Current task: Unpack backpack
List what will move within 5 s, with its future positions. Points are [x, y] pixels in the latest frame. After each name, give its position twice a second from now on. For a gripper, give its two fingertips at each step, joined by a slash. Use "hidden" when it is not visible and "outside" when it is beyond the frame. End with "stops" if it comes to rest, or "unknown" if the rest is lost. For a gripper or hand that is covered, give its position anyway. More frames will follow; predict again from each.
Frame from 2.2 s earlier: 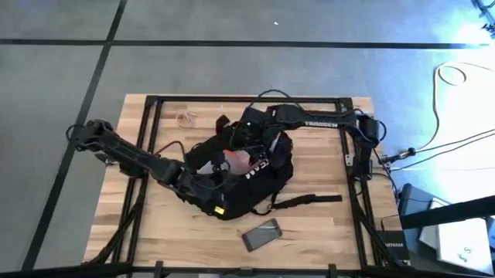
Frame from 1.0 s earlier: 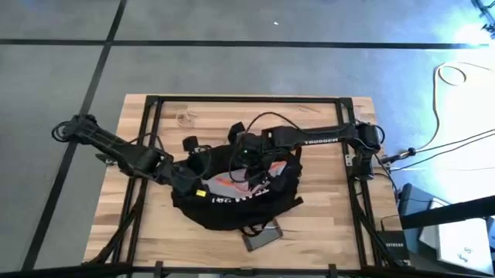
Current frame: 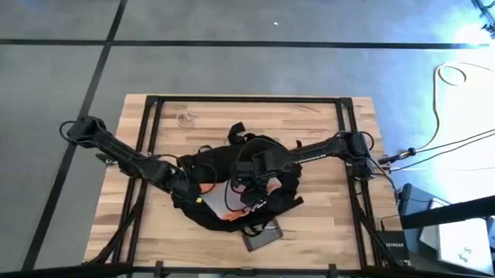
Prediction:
black backpack: [237, 185] [235, 188] [235, 188] [235, 186] [237, 184] [239, 183] [241, 182] [241, 181] [239, 177] stops
translucent plastic case with orange handle: [239, 196] [238, 199] [237, 200] [237, 198] [237, 197] [237, 196] [237, 195] [235, 192] [234, 185] [233, 179] [234, 180]
left gripper: [205, 203]/[209, 198] [196, 212]/[201, 206] [191, 217]/[200, 202] [189, 214]/[199, 195] [192, 211]/[202, 189] [194, 210]/[203, 191] [197, 209]/[203, 193] [198, 207]/[203, 197] [198, 206]/[202, 200] stops
right gripper: [251, 207]/[246, 203] [251, 207]/[246, 203] [251, 207]/[246, 203] [251, 207]/[246, 203] [251, 206]/[246, 202] [250, 206]/[244, 202] [249, 205]/[242, 201] [249, 201]/[235, 193] [246, 193]/[227, 183] [244, 189]/[226, 178] [255, 183]/[238, 172]

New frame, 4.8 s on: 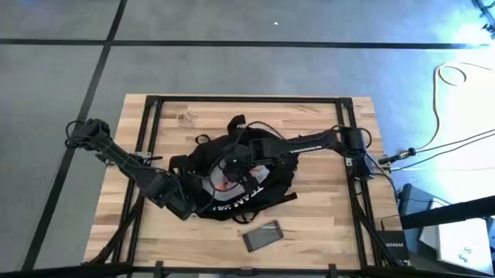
right gripper: [249, 190]/[231, 179] [263, 171]/[247, 161] [271, 172]/[261, 155] [270, 176]/[264, 157] [268, 172]/[264, 159] [265, 165]/[264, 159] [265, 160]/[264, 155] [265, 155]/[265, 151] [280, 161]/[278, 142] [271, 159]/[265, 143] [263, 157]/[253, 144]

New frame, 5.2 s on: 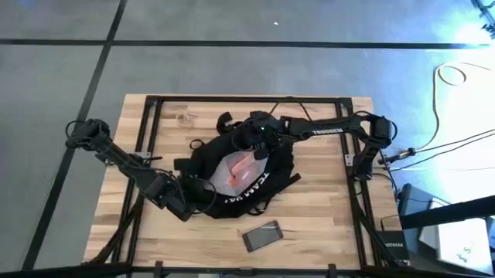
left gripper: [198, 206]/[201, 202] [198, 206]/[201, 202] [198, 206]/[201, 202] [198, 206]/[201, 202] [198, 206]/[201, 202] [198, 206]/[201, 202] [200, 205]/[203, 201] [195, 195]/[198, 191] [190, 189]/[192, 185] [186, 194]/[188, 190] [182, 198]/[184, 194]
right gripper: [259, 157]/[248, 144] [257, 150]/[245, 138] [258, 132]/[247, 120] [266, 150]/[257, 135] [271, 181]/[261, 166] [265, 192]/[255, 181] [260, 193]/[254, 187] [265, 177]/[262, 172] [270, 167]/[267, 162] stops

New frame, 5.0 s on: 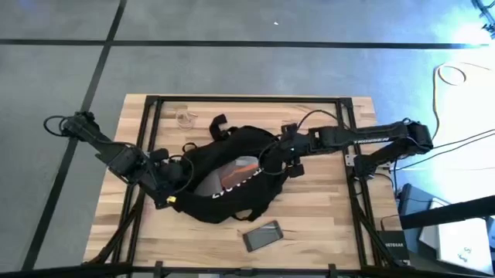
black backpack: [230, 175] [229, 174] [227, 175] [224, 175] [224, 175] [224, 174] [224, 174] [225, 171] [227, 162] stops
translucent plastic case with orange handle: [229, 177] [228, 176] [227, 176] [227, 176] [227, 176] [227, 176] [227, 176] [228, 175] [230, 167] stops
left gripper: [182, 198]/[184, 194] [185, 198]/[193, 179] [189, 201]/[200, 179] [211, 203]/[223, 184] [226, 190]/[234, 169] [227, 178]/[234, 156] [228, 170]/[233, 150] [231, 159]/[233, 151] [231, 153]/[233, 147] [229, 157]/[234, 146] [227, 163]/[235, 146]
right gripper: [268, 170]/[265, 163] [274, 168]/[265, 149] [274, 164]/[264, 145] [275, 170]/[264, 152] [275, 180]/[264, 163] [275, 181]/[264, 164] [273, 180]/[264, 167] [270, 179]/[267, 174] [270, 169]/[269, 164] [273, 166]/[272, 152] [271, 164]/[268, 144]

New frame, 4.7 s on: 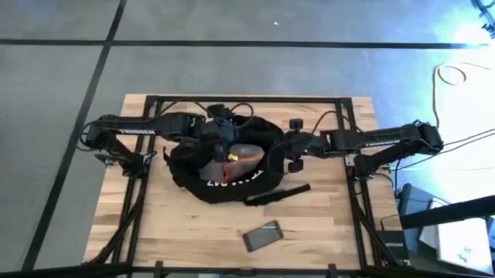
black backpack: [227, 159] [226, 159] [226, 159] [226, 159] [227, 159] [227, 159] [226, 161] [225, 166] [224, 171] [227, 171] [230, 171]
translucent plastic case with orange handle: [231, 164] [231, 164] [231, 164] [231, 165] [230, 163] [230, 163] [230, 166] [228, 173] [226, 177] stops
left gripper: [227, 161]/[234, 147] [227, 164]/[235, 146] [227, 164]/[235, 146] [225, 169]/[236, 150] [229, 176]/[243, 159] [250, 192]/[260, 175] [250, 196]/[256, 188] [244, 207]/[248, 203] [242, 212]/[247, 208] [247, 205]/[252, 201] [255, 196]/[259, 191]
right gripper: [275, 167]/[275, 146] [268, 163]/[264, 143] [265, 163]/[262, 145] [265, 164]/[263, 152] [271, 171]/[270, 166] [272, 171]/[272, 166] [270, 171]/[270, 166] [266, 176]/[265, 170] [263, 183]/[261, 178] [267, 186]/[265, 181] [273, 188]/[271, 183]

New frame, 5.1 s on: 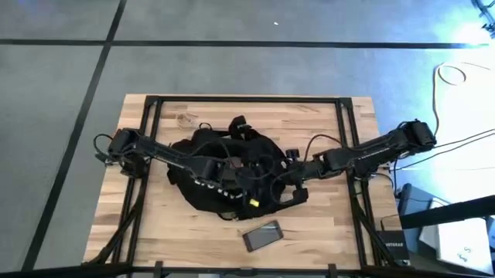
left gripper: [256, 194]/[260, 189] [255, 187]/[260, 179] [258, 193]/[266, 177] [261, 195]/[269, 175] [262, 199]/[271, 180] [263, 203]/[273, 184] [260, 206]/[271, 187] [258, 205]/[270, 187] [258, 205]/[270, 186] [260, 203]/[271, 183] [263, 200]/[272, 181]

